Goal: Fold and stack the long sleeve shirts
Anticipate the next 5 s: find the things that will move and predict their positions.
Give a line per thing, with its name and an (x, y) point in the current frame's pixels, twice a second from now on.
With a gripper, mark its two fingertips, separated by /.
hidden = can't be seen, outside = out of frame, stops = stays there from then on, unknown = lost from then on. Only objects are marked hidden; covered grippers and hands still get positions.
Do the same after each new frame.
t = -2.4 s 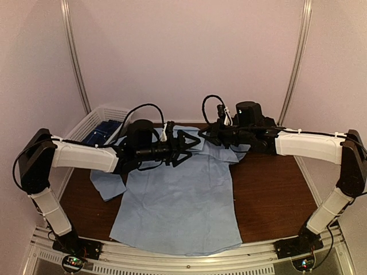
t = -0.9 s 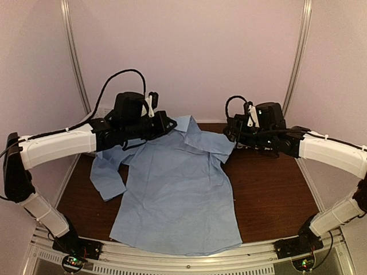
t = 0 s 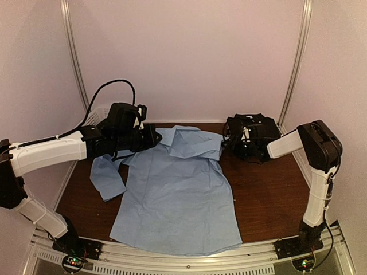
light blue long sleeve shirt: (171, 190) (171, 190) (171, 190) (171, 189) (172, 188) (173, 188) (173, 188) (173, 188) (173, 187) (169, 184) (162, 183)
robot's left gripper: (160, 137)/(160, 137) (159, 137)/(159, 137) (155, 135)/(155, 135) (157, 138)/(157, 137) (167, 140)/(167, 140) (167, 134)/(167, 134) (168, 136)/(169, 136) (169, 135)/(169, 135) (172, 125)/(172, 125) (164, 104)/(164, 104) (138, 100)/(138, 100)
robot's right gripper: (223, 144)/(230, 149) (222, 133)/(222, 133) (220, 139)/(227, 143) (221, 140)/(221, 140) (224, 137)/(231, 139) (224, 162)/(234, 163) (229, 193)/(238, 194) (242, 228)/(249, 228) (243, 236)/(244, 236) (223, 223)/(223, 223) (201, 228)/(201, 228)

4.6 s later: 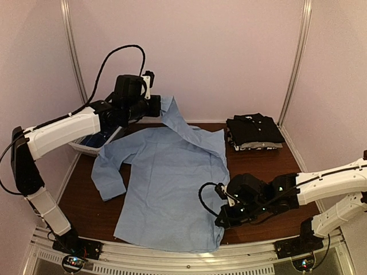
light blue long sleeve shirt: (167, 183) (160, 182) (157, 182) (157, 183) (157, 183) (157, 185) (157, 188) stops
robot's left gripper: (158, 102)/(158, 102) (135, 101)/(135, 101) (133, 99)/(133, 99) (132, 95)/(133, 95) (133, 96)/(133, 96) (141, 98)/(141, 98) (151, 135)/(151, 135) (134, 127)/(134, 127) (127, 124)/(127, 124) (147, 134)/(147, 134) (188, 180)/(192, 181)
robot's right gripper: (216, 224)/(216, 224) (196, 229)/(196, 229) (185, 228)/(185, 228) (182, 229)/(183, 229) (183, 202)/(194, 199) (204, 139)/(213, 144) (200, 136)/(203, 138) (191, 136)/(193, 137) (186, 137)/(188, 139) (193, 128)/(196, 132) (207, 147)/(212, 151)

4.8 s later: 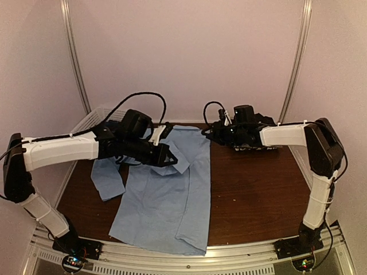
robot's left gripper: (176, 162)/(176, 162) (184, 184)/(197, 186) (180, 181)/(191, 183) (179, 194)/(184, 195) (182, 202)/(187, 203) (186, 207)/(193, 209) (177, 205)/(185, 207) (163, 186)/(171, 187) (159, 188)/(167, 190) (157, 189)/(165, 191) (161, 190)/(169, 192)
robot's right gripper: (202, 132)/(206, 136) (209, 162)/(216, 163) (202, 192)/(211, 189) (199, 204)/(209, 201) (202, 203)/(213, 200) (204, 196)/(214, 194) (196, 197)/(208, 194) (189, 201)/(200, 198) (191, 204)/(191, 204) (187, 222)/(198, 217) (193, 213)/(199, 211)

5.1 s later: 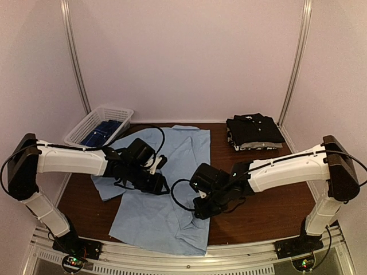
light blue long sleeve shirt: (157, 189) (157, 189) (157, 189) (157, 189) (157, 189) (157, 189) (157, 189) (158, 188) (158, 188) (165, 186) (175, 183)
robot's left gripper: (161, 191)/(169, 192) (162, 191)/(170, 192) (162, 191)/(170, 192) (165, 188)/(173, 189) (166, 184)/(174, 185) (179, 158)/(187, 157) (177, 156)/(184, 156) (174, 146)/(182, 145) (149, 163)/(157, 163) (148, 185)/(156, 185) (158, 186)/(167, 186)
robot's right gripper: (195, 215)/(201, 214) (188, 218)/(197, 216) (190, 222)/(199, 218) (186, 206)/(193, 204) (193, 223)/(198, 221) (204, 187)/(210, 187) (208, 180)/(216, 181) (193, 184)/(200, 186) (184, 183)/(191, 184) (193, 178)/(199, 179) (207, 171)/(213, 172)

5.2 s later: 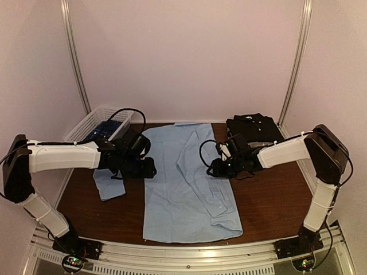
light blue long sleeve shirt: (177, 183) (177, 183) (177, 183) (178, 183) (181, 183) (184, 183) stops
robot's left gripper: (146, 173)/(155, 172) (114, 187)/(127, 185) (112, 190)/(126, 189) (122, 189)/(124, 189) (132, 167)/(133, 167) (144, 145)/(144, 145) (155, 143)/(155, 143) (157, 146)/(158, 146) (159, 149)/(160, 149) (143, 151)/(153, 146) (139, 203)/(149, 201)
robot's right gripper: (207, 172)/(215, 173) (207, 153)/(217, 154) (209, 153)/(219, 154) (208, 158)/(219, 160) (199, 162)/(210, 162) (169, 170)/(181, 169) (150, 176)/(165, 176) (150, 162)/(163, 163) (157, 158)/(160, 158) (174, 151)/(174, 151) (194, 133)/(194, 133)

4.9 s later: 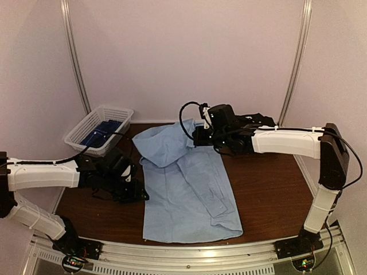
light blue long sleeve shirt: (186, 183) (186, 182) (185, 180) (181, 178) (179, 176) (179, 175) (179, 173) (188, 166) (191, 166) (192, 170) (191, 178)
robot's left gripper: (138, 200)/(148, 198) (143, 202)/(152, 202) (144, 196)/(144, 196) (131, 189)/(137, 189) (120, 213)/(127, 213) (121, 224)/(127, 223) (127, 224)/(127, 224) (146, 208)/(146, 208) (168, 214)/(168, 214) (167, 219)/(175, 223) (172, 186)/(180, 188)
robot's right gripper: (193, 134)/(193, 134) (200, 126)/(200, 126) (203, 124)/(203, 124) (211, 113)/(211, 113) (207, 112)/(207, 112) (206, 110)/(206, 110) (206, 105)/(206, 105) (221, 83)/(221, 83) (242, 77)/(242, 77) (241, 86)/(241, 86) (234, 111)/(234, 111)

